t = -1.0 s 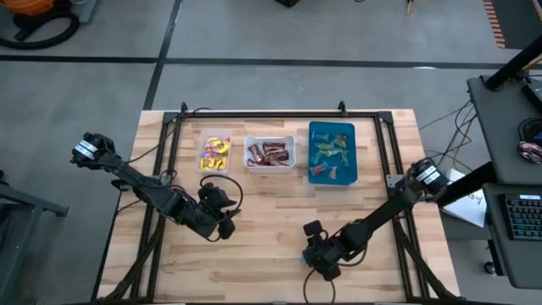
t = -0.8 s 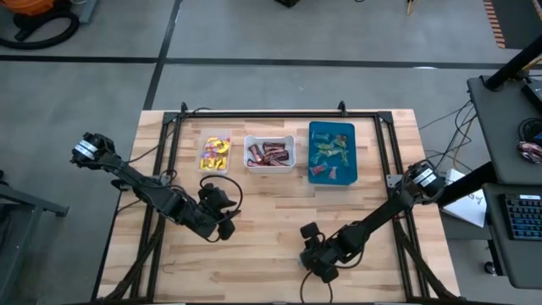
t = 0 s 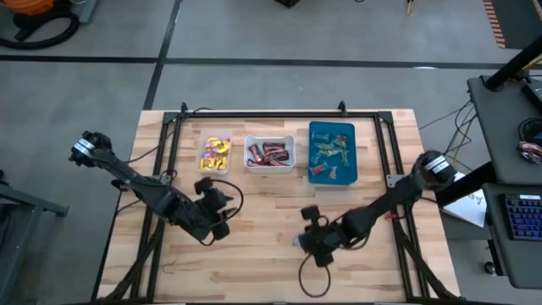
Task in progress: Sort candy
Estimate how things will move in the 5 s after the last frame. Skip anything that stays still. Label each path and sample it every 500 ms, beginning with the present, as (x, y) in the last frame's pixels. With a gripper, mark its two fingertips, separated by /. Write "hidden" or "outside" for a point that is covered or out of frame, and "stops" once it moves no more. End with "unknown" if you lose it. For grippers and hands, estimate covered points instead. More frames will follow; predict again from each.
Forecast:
blue wrapped candy: (297, 242) (311, 168) (321, 150) (322, 152) hidden (323, 152) stops
robot's left gripper: (235, 200)/(237, 208) (215, 179)/(218, 187) (214, 179)/(216, 187) (209, 176)/(210, 184) (205, 179)/(205, 187) (207, 174)/(207, 179) (212, 176)/(212, 178) (215, 179)/(215, 181) (219, 182)/(219, 183) stops
robot's right gripper: (301, 240)/(301, 240) (317, 163)/(317, 163) (335, 137)/(335, 137) (330, 138)/(334, 134) (314, 158)/(315, 155) (330, 170)/(330, 168) (339, 177)/(338, 174) (342, 181)/(342, 178) stops

